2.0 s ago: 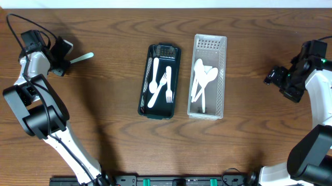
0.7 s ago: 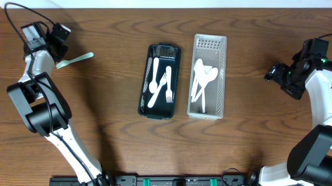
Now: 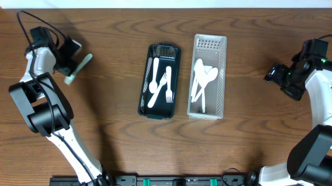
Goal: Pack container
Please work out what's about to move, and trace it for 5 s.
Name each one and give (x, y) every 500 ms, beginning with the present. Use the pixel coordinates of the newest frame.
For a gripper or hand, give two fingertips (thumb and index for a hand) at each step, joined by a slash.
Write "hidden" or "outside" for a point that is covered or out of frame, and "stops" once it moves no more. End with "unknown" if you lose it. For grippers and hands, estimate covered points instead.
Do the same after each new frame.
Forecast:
mint green plastic fork: (78, 69) (99, 70) (99, 70) (99, 70) (98, 70) (98, 73) (113, 72) (144, 65) (158, 76) (163, 80) (161, 80)
clear plastic basket: (208, 76) (208, 76) (208, 76) (208, 76) (208, 76) (208, 76) (208, 76) (208, 76) (208, 76) (208, 76) (200, 76)
white plastic spoon: (197, 78) (197, 78) (197, 78) (197, 78) (197, 78) (197, 78) (197, 78) (197, 78) (197, 78) (197, 78) (189, 77)
white plastic spoon: (197, 82) (197, 82) (197, 82) (197, 82) (197, 82) (197, 82) (197, 82) (197, 82) (197, 82) (197, 82) (190, 81)
robot's left gripper: (65, 64)/(76, 71) (77, 71)/(97, 73) (96, 75)/(112, 67) (94, 80)/(108, 70) (94, 82)/(107, 75) (99, 81)/(104, 79) (104, 84)/(109, 83) (151, 73)/(156, 74) (149, 79)/(169, 83) (128, 66)/(152, 67) (74, 83)/(103, 77)
robot's right gripper: (266, 78)/(286, 92) (264, 77)/(283, 91) (263, 73)/(281, 88) (260, 74)/(277, 88) (260, 74)/(277, 89) (259, 75)/(277, 90) (259, 76)/(277, 90) (259, 76)/(277, 90) (259, 77)/(272, 87) (238, 73)/(238, 73) (216, 79)/(216, 79)

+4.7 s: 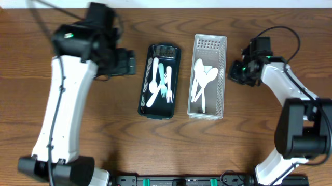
clear plastic basket: (208, 76) (195, 76) (190, 75) stops
white plastic spoon: (203, 90) (192, 91) (188, 91) stops
white plastic spoon: (206, 83) (196, 82) (192, 82) stops
white plastic spoon: (197, 78) (184, 76) (180, 76) stops
white plastic spoon: (197, 82) (186, 81) (182, 81) stops
robot's left gripper: (104, 72)/(130, 70) (68, 84)/(100, 77) (64, 77)/(96, 70) (19, 113)/(67, 107) (41, 125)/(83, 120) stops
robot's right gripper: (230, 77)/(230, 77) (206, 79)/(206, 79) (232, 65)/(232, 65) (285, 83)/(285, 83) (271, 122)/(313, 117) (271, 122)/(313, 118) (266, 121)/(305, 117) (243, 123)/(271, 122) (237, 125)/(264, 126) stops

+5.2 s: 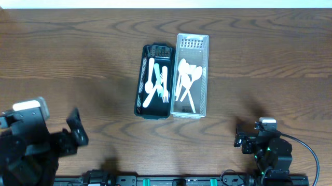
robot's left gripper: (34, 117)/(77, 109) (61, 111)/(90, 100) (75, 119)/(100, 109) stops

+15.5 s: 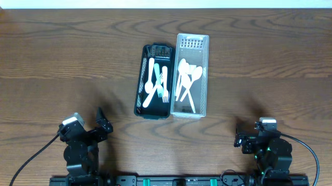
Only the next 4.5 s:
clear plastic basket: (190, 75) (190, 75) (190, 75) (190, 75) (252, 67) (297, 68) (204, 66) (200, 70) stops
white plastic spoon: (188, 91) (188, 91) (188, 91) (188, 91) (248, 80) (253, 97) stops
white plastic spoon: (192, 82) (192, 82) (192, 82) (192, 82) (250, 74) (270, 84) (271, 86) (271, 86) (276, 88) (280, 91)
white plastic spoon: (180, 76) (180, 76) (180, 76) (180, 76) (246, 71) (257, 85) (257, 85) (257, 85) (267, 94) (274, 100)
white plastic spoon: (182, 81) (182, 81) (182, 81) (182, 81) (247, 74) (257, 85) (257, 85) (257, 85) hidden (273, 92)
human hand: outside outside outside (228, 68)/(214, 70) (257, 45)/(249, 54) (278, 53)/(274, 63) (225, 52)/(217, 57) (243, 56)/(238, 70) (256, 62)/(252, 77) (264, 69)/(260, 79)

